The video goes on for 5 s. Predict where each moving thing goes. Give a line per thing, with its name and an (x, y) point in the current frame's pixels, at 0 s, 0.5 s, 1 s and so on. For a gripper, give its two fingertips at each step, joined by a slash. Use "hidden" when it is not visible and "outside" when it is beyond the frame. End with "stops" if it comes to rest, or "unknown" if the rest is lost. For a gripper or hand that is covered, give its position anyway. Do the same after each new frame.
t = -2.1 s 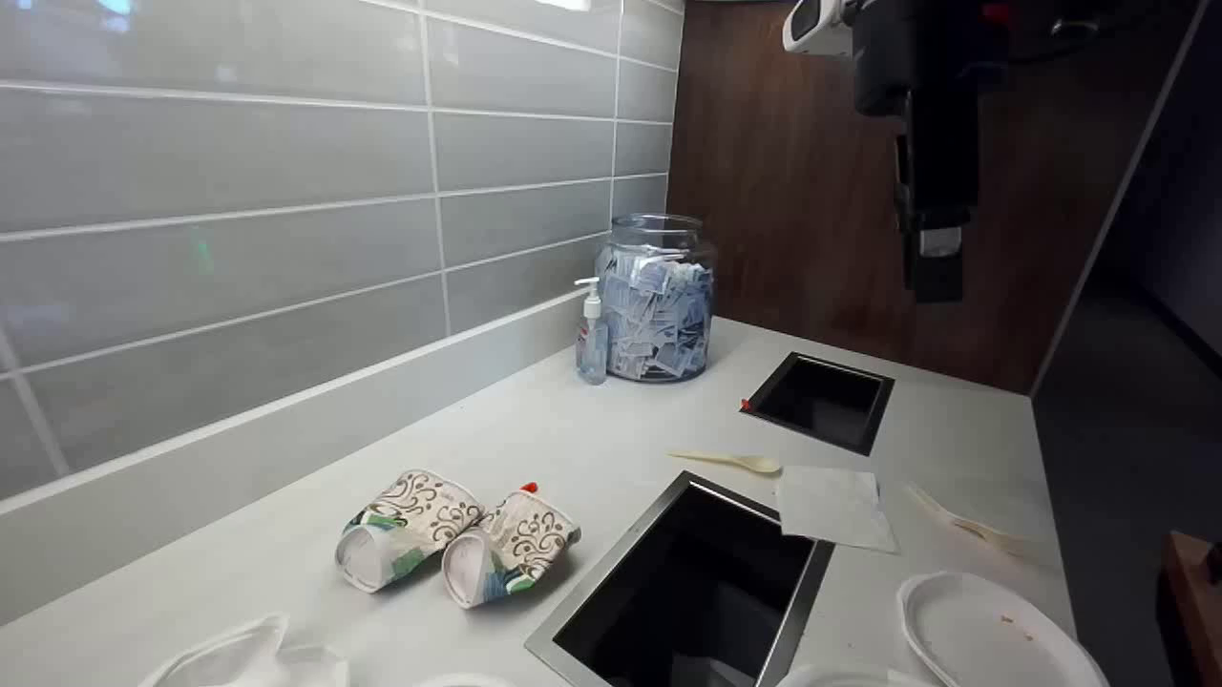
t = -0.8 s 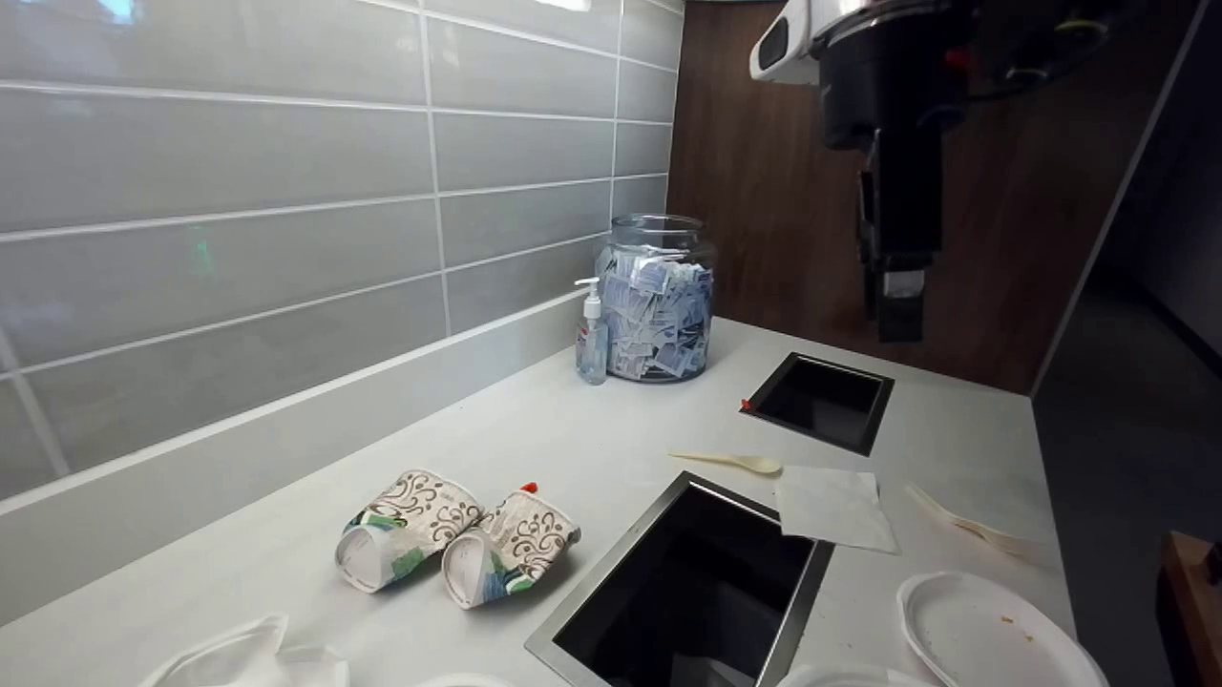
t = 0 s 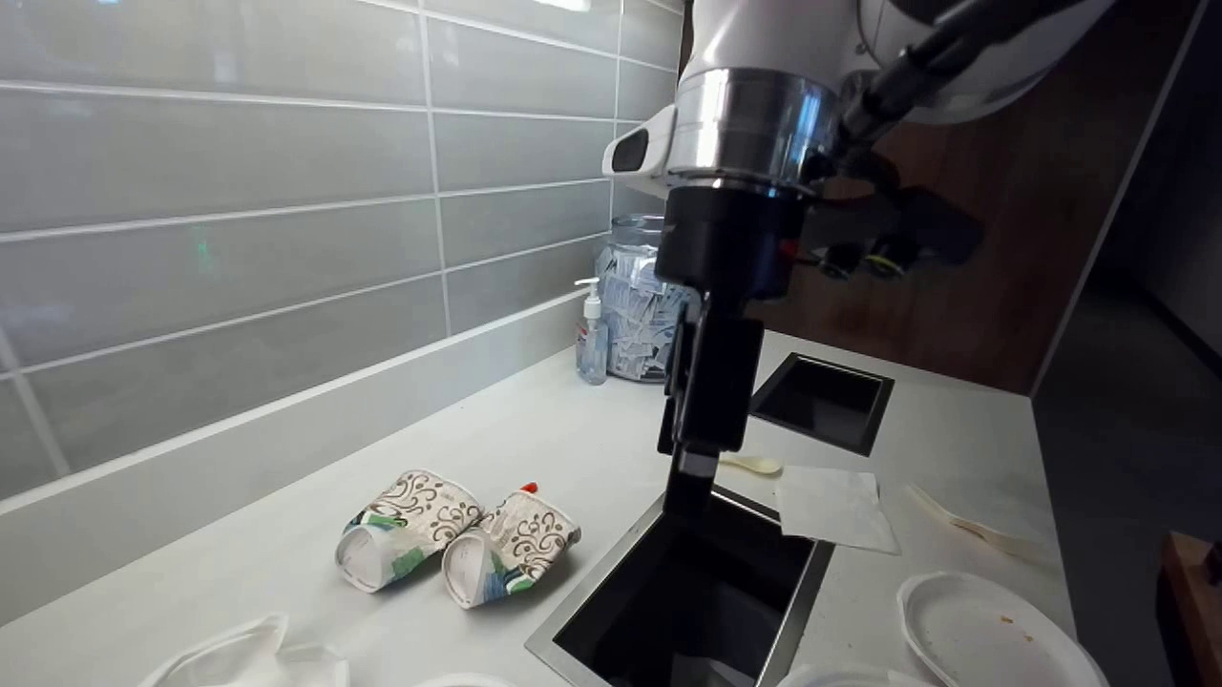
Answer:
gripper: (671, 456)/(684, 515) (664, 469)/(677, 530) (622, 537)/(640, 606) (571, 673)/outside outside outside outside outside outside outside outside

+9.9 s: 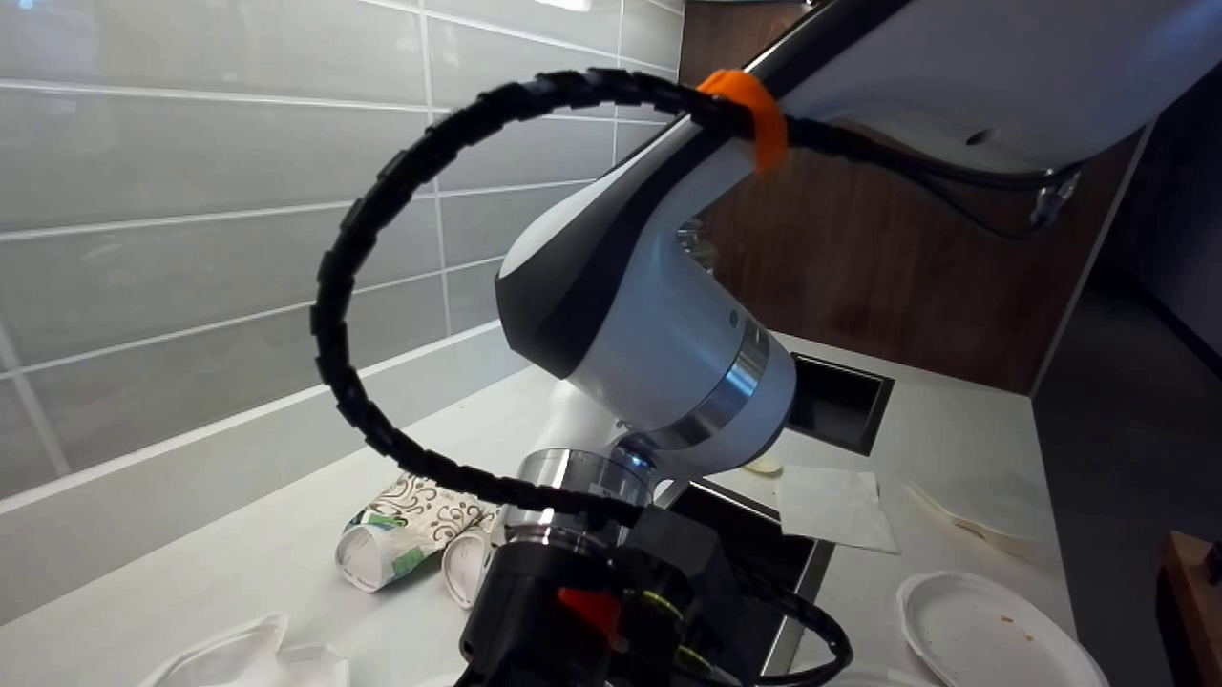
orange chip bag: hidden hidden hidden (307, 678) (331, 647) (364, 575) (425, 432) (488, 411) (546, 393) (578, 394) (610, 395)
gripper: outside outside outside outside (372, 646)/(371, 646) (391, 533)/(390, 533) (476, 377)/(475, 377) (577, 355)/(577, 354) (572, 354)/(572, 353) (614, 336)/(614, 335) (633, 359)/(633, 359)

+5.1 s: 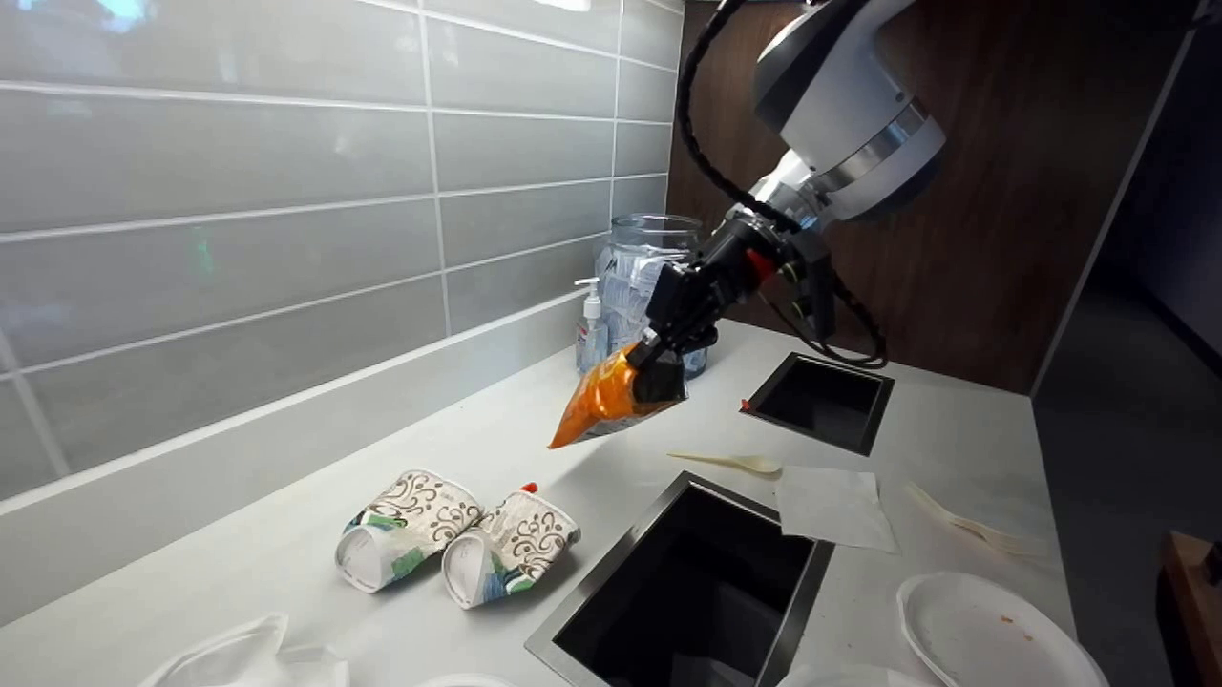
orange chip bag: (619, 395) (628, 422) (636, 434) (641, 442) (653, 458) (653, 458) (653, 458) (653, 458) (653, 457) (643, 445) (623, 421)
gripper: (635, 371)/(635, 371) (643, 397)/(643, 396) (653, 409)/(645, 402) (671, 400)/(646, 385) (691, 349)/(660, 343) (692, 355)/(672, 367) (692, 398)/(684, 429) (671, 408)/(666, 445) (656, 417)/(649, 455) (645, 442)/(642, 459) (630, 437)/(630, 437)

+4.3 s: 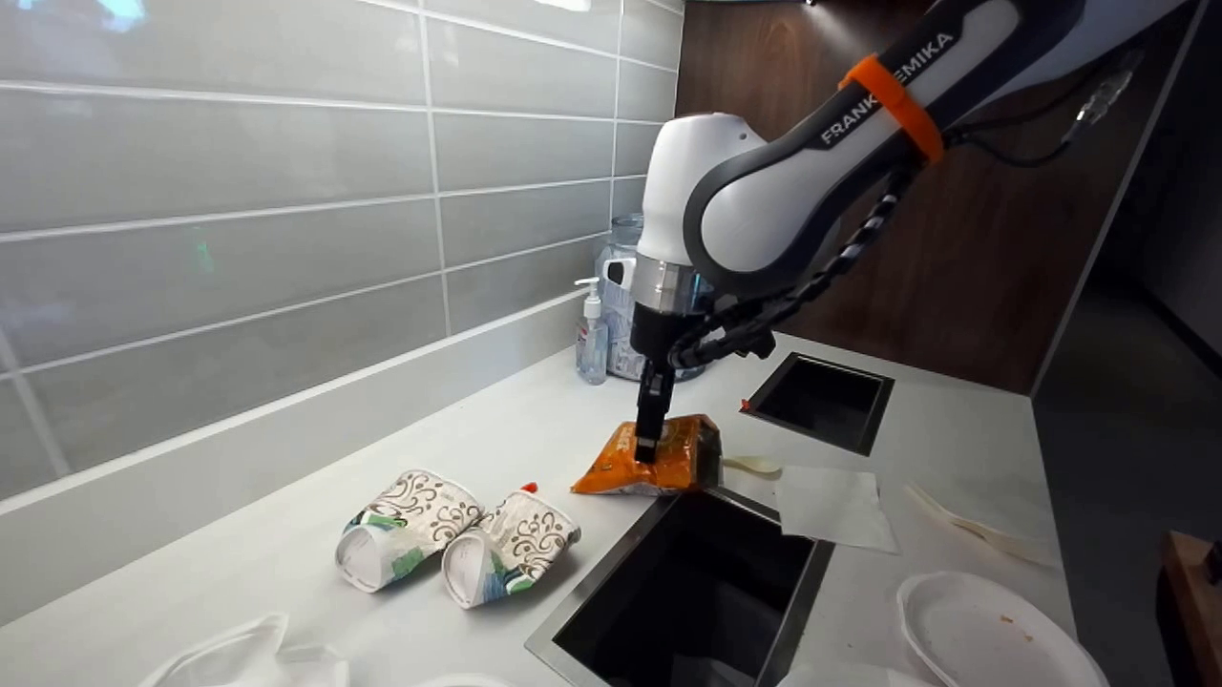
orange chip bag: (653, 456) (632, 432) (612, 409) (600, 389) (608, 378) (613, 363) (613, 343) (633, 329) (655, 336) (669, 335) (678, 320)
gripper: (649, 432)/(645, 460) (639, 446)/(638, 451) (618, 414)/(618, 415) (597, 360)/(596, 360) (619, 347)/(619, 347) (615, 350)/(616, 350) (608, 334)/(608, 334) (637, 304)/(637, 304) (671, 312)/(672, 312) (699, 313)/(700, 313) (704, 280)/(705, 280)

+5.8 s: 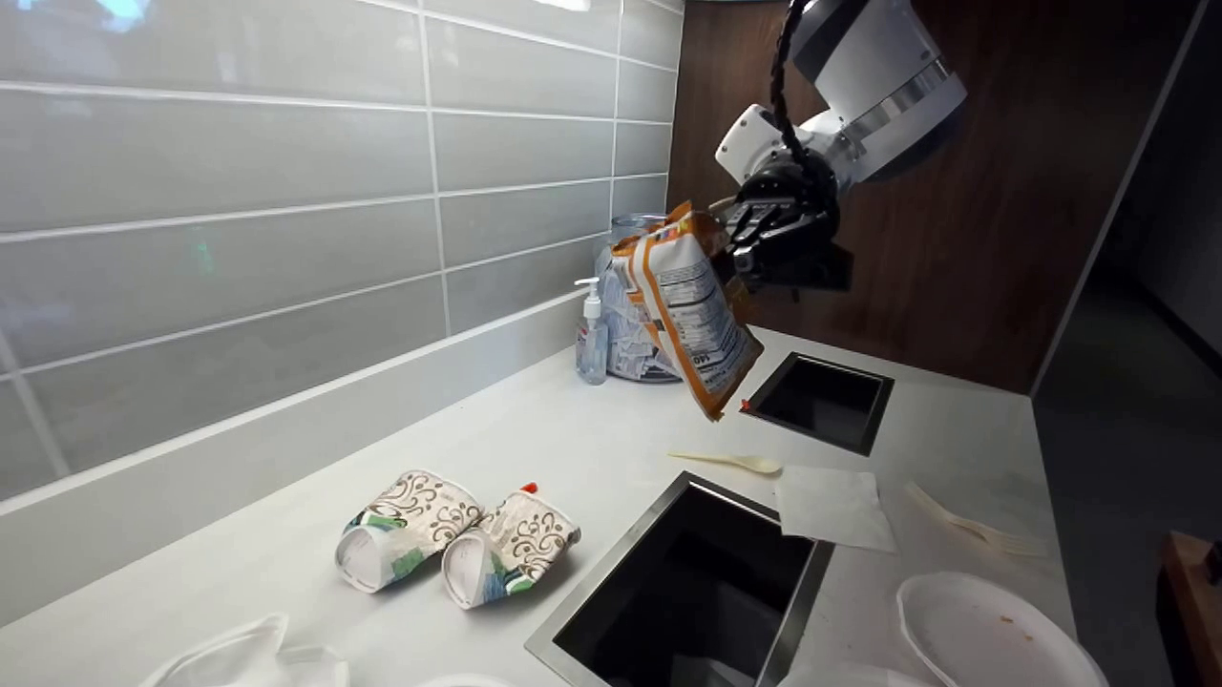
orange chip bag: (687, 307) (687, 335) (674, 309) (687, 235) (694, 246) (692, 291) (684, 340) (658, 381) (648, 391) (656, 405) (661, 429)
gripper: (714, 285)/(715, 285) (707, 315)/(708, 315) (699, 288)/(700, 288) (717, 227)/(718, 228) (736, 248)/(737, 248) (717, 270)/(718, 270) (703, 319)/(704, 319) (662, 366)/(663, 366) (649, 381)/(650, 381) (665, 386)/(666, 387) (659, 377)/(673, 398)

